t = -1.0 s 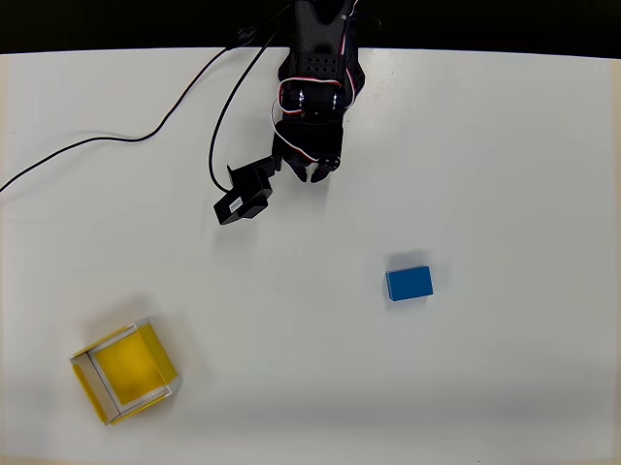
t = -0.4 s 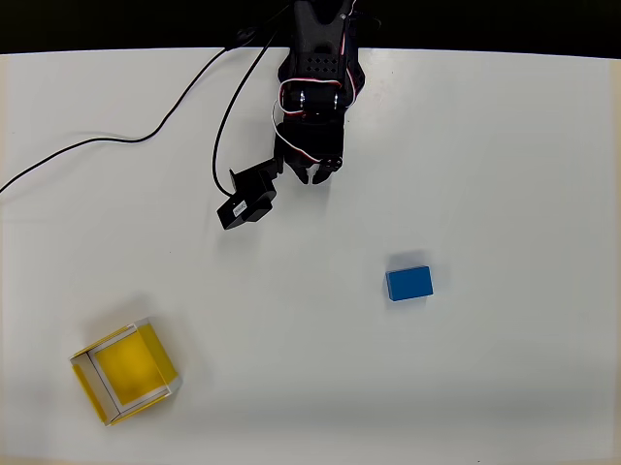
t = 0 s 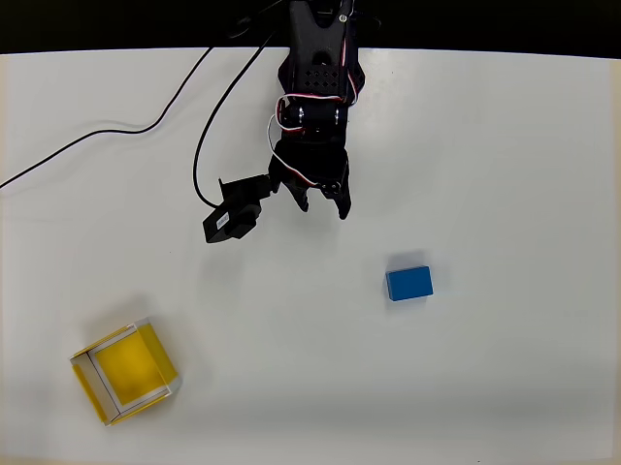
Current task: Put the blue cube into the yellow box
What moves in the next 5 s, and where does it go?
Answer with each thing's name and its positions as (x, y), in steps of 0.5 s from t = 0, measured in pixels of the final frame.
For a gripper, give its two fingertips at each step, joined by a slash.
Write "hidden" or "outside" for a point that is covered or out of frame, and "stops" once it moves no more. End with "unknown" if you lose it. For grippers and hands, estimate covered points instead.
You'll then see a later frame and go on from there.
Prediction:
blue cube: (409, 283) (409, 283) (409, 283) (409, 283) hidden hidden hidden (410, 290) (345, 316) (243, 335) (145, 348)
gripper: (308, 216)/(339, 224) (330, 271)/(372, 307) (379, 288)/(407, 336) (400, 262)/(420, 312) (398, 262)/(415, 311) (399, 270)/(413, 315) (402, 272)/(413, 302) (401, 277)/(412, 299) (338, 312)/(352, 334) (223, 319)/(238, 340) (135, 344)/(153, 365)

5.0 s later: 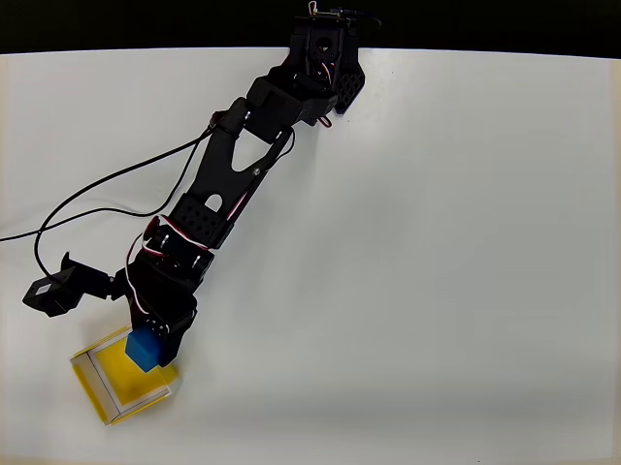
blue cube: (147, 347) (115, 362) (101, 366) (137, 375) (144, 377) stops
gripper: (140, 342)/(158, 363) (101, 362)/(120, 382) (84, 368)/(103, 387) (78, 371)/(105, 399) (103, 351)/(128, 378) (132, 345)/(158, 365) (186, 349)/(221, 365) (266, 317)/(307, 325) (298, 261)/(330, 263) (307, 222)/(307, 222) (308, 191)/(308, 191)

